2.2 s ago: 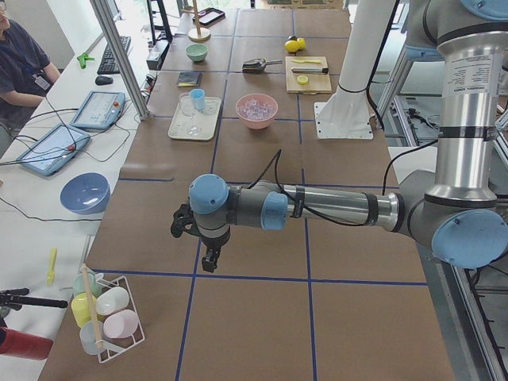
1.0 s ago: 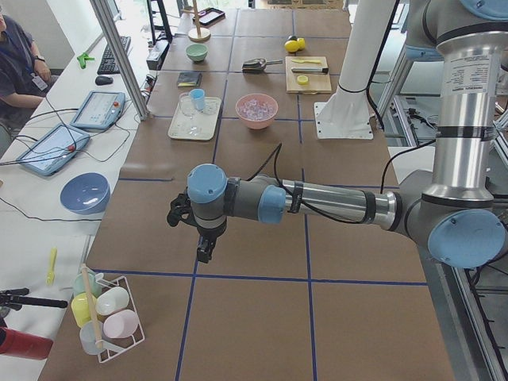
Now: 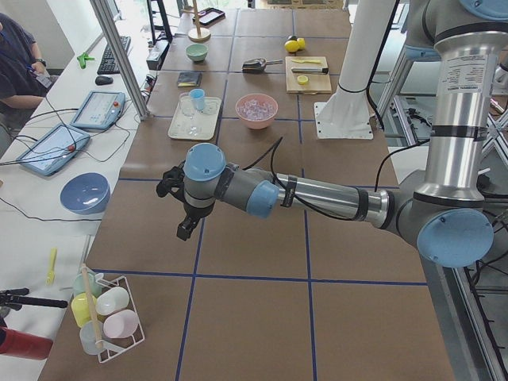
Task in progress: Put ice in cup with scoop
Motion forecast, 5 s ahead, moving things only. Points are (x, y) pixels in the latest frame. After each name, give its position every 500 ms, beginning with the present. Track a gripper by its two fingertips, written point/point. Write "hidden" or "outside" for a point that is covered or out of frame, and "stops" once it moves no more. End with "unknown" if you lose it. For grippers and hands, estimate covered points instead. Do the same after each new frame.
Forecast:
robot's left gripper: (187, 234)/(204, 211) (187, 204)/(208, 189) (198, 169)/(220, 161) (211, 143)/(232, 140) (236, 131)/(255, 130) (246, 134)/(264, 135) (246, 131)/(264, 133) stops
robot's right gripper: (252, 11)/(250, 4) (250, 10)/(248, 4) (250, 10)/(248, 4) (250, 10)/(248, 4) (249, 10)/(248, 3) (250, 9)/(248, 2) (250, 9)/(248, 3) (249, 10)/(248, 4) (254, 21)/(253, 15) (266, 42)/(265, 36) (275, 60)/(274, 53)

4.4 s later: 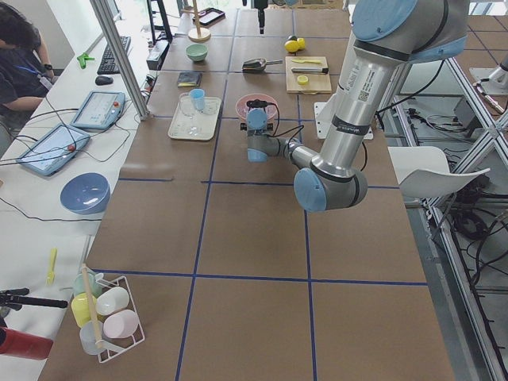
robot's right gripper: (264, 37)/(263, 31) (273, 58)/(273, 50) (278, 66)/(277, 58) (279, 68)/(279, 61) (280, 69)/(279, 63) (280, 68)/(280, 66) (278, 63)/(278, 61) (277, 61)/(276, 59) (273, 60)/(271, 59) (268, 57)/(265, 56) (273, 54)/(270, 53)

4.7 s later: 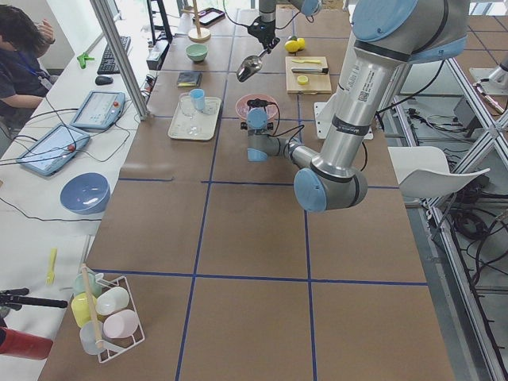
metal scoop: (252, 66) (256, 72) (260, 78) (264, 84) (265, 89) (264, 94) (261, 99) (258, 103) (260, 100) (261, 95) (262, 88)
robot's right gripper: (270, 56)/(267, 54) (274, 55)/(271, 54) (281, 60)/(277, 58) (284, 63)/(280, 60) (286, 64)/(282, 62) (282, 74)/(278, 72) (278, 85)/(274, 83) (276, 90)/(273, 88) (277, 88)/(273, 86) (277, 87)/(274, 85) (278, 81)/(275, 79)

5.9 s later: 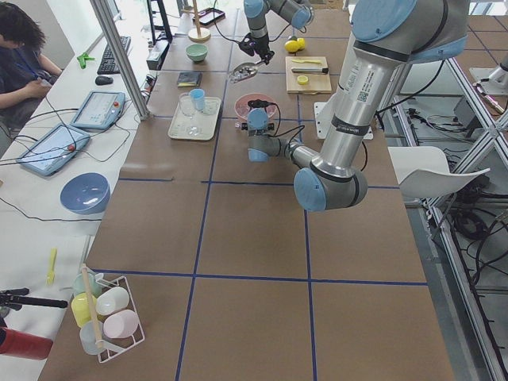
metal scoop: (246, 71) (233, 72) (221, 73) (211, 73) (212, 71) (212, 68) (210, 69) (210, 69) (210, 68) (210, 66) (209, 64)
robot's right gripper: (269, 66)/(266, 64) (262, 64)/(259, 62) (246, 72)/(245, 70) (238, 73)/(237, 70) (237, 63)/(235, 61) (238, 55)/(235, 52) (235, 52)/(232, 49) stops

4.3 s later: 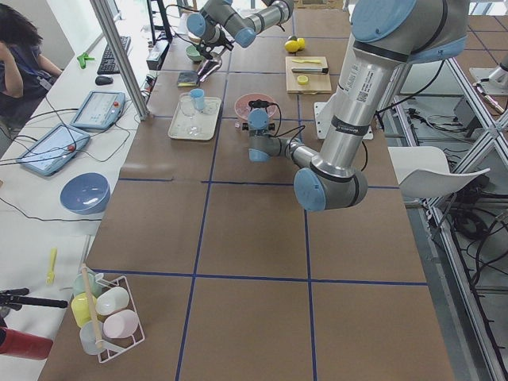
metal scoop: (210, 67) (210, 65) (209, 62) (213, 54) (220, 42) (231, 37) (242, 40) (248, 47) (254, 55) (259, 61) (260, 63)
robot's right gripper: (234, 48)/(231, 46) (234, 48)/(231, 46) (235, 49)/(232, 47) (237, 47)/(235, 45) (246, 40)/(245, 38) (258, 44)/(258, 42) (269, 47)/(269, 45) (278, 54)/(278, 52) (280, 62)/(280, 60) (283, 66)/(284, 63) (285, 67)/(285, 65)

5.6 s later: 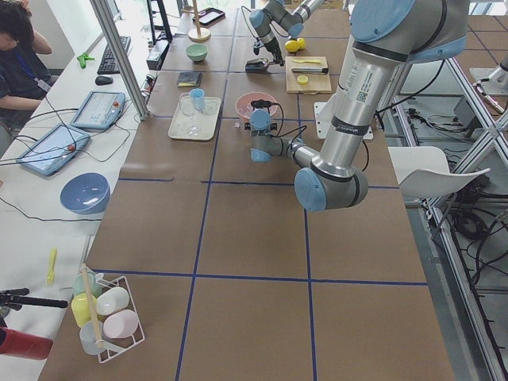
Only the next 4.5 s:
robot's left gripper: (252, 128)/(270, 128) (253, 128)/(271, 129) (253, 127)/(271, 128) (253, 128)/(271, 128) (253, 129)/(271, 129) (254, 129)/(271, 130) (253, 129)/(271, 130) (237, 139)/(255, 139) (206, 152)/(227, 151) (174, 178)/(196, 177)
robot's right gripper: (284, 68)/(284, 66) (282, 71)/(282, 66) (270, 65)/(271, 56) (253, 51)/(255, 41) (240, 40)/(242, 30) (237, 26)/(237, 17) (242, 12)/(241, 4) (247, 10)/(246, 3) stops

